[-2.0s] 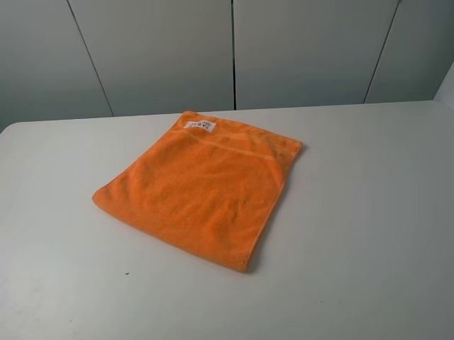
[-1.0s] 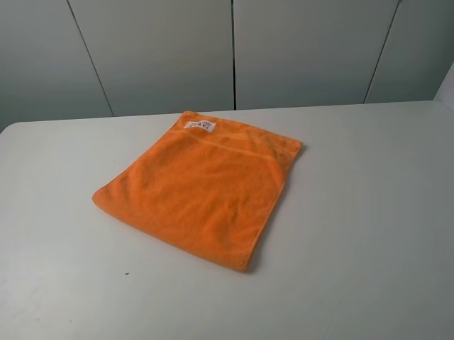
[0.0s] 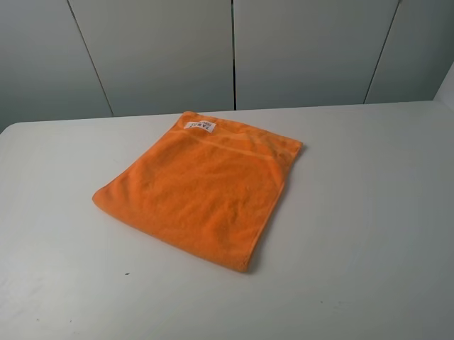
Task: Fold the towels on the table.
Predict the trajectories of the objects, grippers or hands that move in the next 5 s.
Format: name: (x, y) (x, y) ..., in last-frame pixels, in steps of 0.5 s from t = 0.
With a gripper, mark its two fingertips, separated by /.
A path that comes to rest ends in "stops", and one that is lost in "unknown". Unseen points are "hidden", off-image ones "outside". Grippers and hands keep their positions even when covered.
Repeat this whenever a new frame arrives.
left gripper: outside (43, 151)/(30, 144) (65, 162)/(54, 153) (91, 177)/(83, 163) (84, 211)/(91, 186) (82, 221)/(101, 188) (66, 232)/(95, 194) (67, 234)/(99, 197) (80, 238)/(110, 202) (84, 239)/(111, 204) (89, 233)/(109, 205)
right gripper: outside outside outside (269, 224)/(280, 236) (240, 253)/(257, 265) (236, 247)/(256, 264) (225, 251)/(243, 272) (223, 255)/(239, 278) (224, 257)/(240, 281) (229, 259)/(242, 282) (238, 256)/(245, 268)

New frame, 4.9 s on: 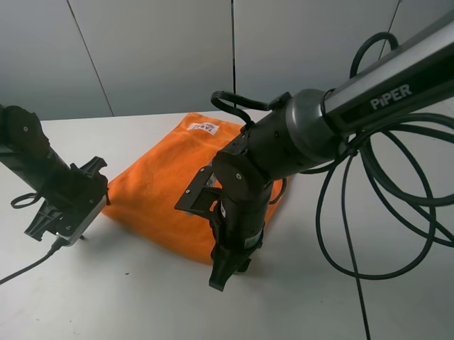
orange towel: (205, 188) (207, 190) (209, 189) (211, 184) (219, 174) (223, 162) (226, 151) (232, 144) (240, 141) (246, 141) (248, 146)
left gripper: (84, 239)/(110, 205) (102, 214)/(106, 207) (105, 208)/(109, 203) (108, 197)/(111, 192) (129, 192)/(131, 187) (131, 190)/(132, 185) (135, 148)/(137, 143) (145, 120)/(148, 115) (163, 113)/(165, 109) (177, 112)/(180, 109) (185, 115)/(188, 112)
right gripper: (236, 256)/(245, 270) (242, 256)/(246, 262) (244, 254)/(248, 260) (250, 231)/(254, 236) (278, 192)/(282, 196) (293, 159)/(296, 163) (298, 133)/(302, 137) (303, 116)/(307, 119) (310, 111)/(313, 114) (311, 112)/(315, 115) (309, 121)/(312, 125)

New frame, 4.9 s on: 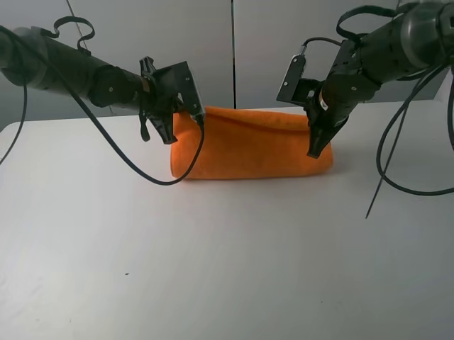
left gripper: (185, 114)/(188, 111) (184, 120)/(187, 117) (185, 127)/(188, 123) (185, 134)/(189, 126) (181, 139)/(191, 124) (178, 140)/(192, 132) (144, 129)/(177, 128) (147, 141)/(182, 139) (151, 153)/(185, 151) (152, 158)/(186, 156) (152, 159)/(186, 157)
right gripper: (309, 121)/(313, 125) (307, 123)/(311, 127) (305, 128)/(309, 131) (302, 135)/(307, 140) (299, 131)/(310, 142) (296, 120)/(312, 133) (296, 114)/(339, 107) (288, 132)/(331, 130) (294, 135)/(335, 140) (296, 137)/(335, 145) (293, 139)/(331, 148)

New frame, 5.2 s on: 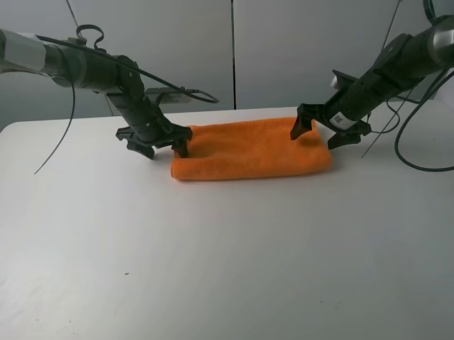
orange towel: (249, 150) (249, 150) (249, 151) (249, 151) (246, 151) (242, 152) (232, 151) (220, 151) (207, 152) (203, 153) (198, 154)
left gripper: (152, 159)/(186, 158) (152, 159)/(186, 158) (152, 159)/(185, 159) (151, 159)/(185, 159) (150, 160)/(184, 160) (149, 161)/(182, 161) (146, 162)/(179, 163) (145, 162)/(178, 164) (144, 161)/(177, 164) (132, 151)/(166, 156) (120, 140)/(155, 148)
right gripper: (292, 140)/(329, 149) (278, 137)/(320, 143) (277, 138)/(319, 143) (283, 142)/(323, 146) (279, 146)/(316, 147) (271, 153)/(303, 146) (260, 144)/(279, 142) (239, 139)/(252, 140) (210, 138)/(222, 139) (202, 138)/(214, 139) (193, 137)/(205, 139)

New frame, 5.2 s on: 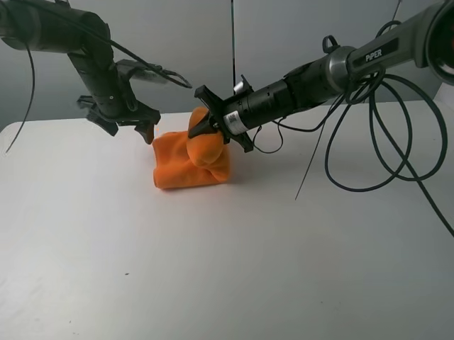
orange towel: (196, 154) (191, 156) (184, 155) stops
left gripper: (114, 135)/(150, 144) (87, 73)/(130, 81) (56, 23)/(107, 30) (39, 13)/(94, 20) outside outside outside outside outside outside outside
right gripper: (189, 137)/(201, 139) (163, 130)/(204, 148) (123, 124)/(166, 148) (200, 93)/(237, 106) (322, 81)/(337, 74) (400, 73)/(402, 54) outside outside outside outside outside

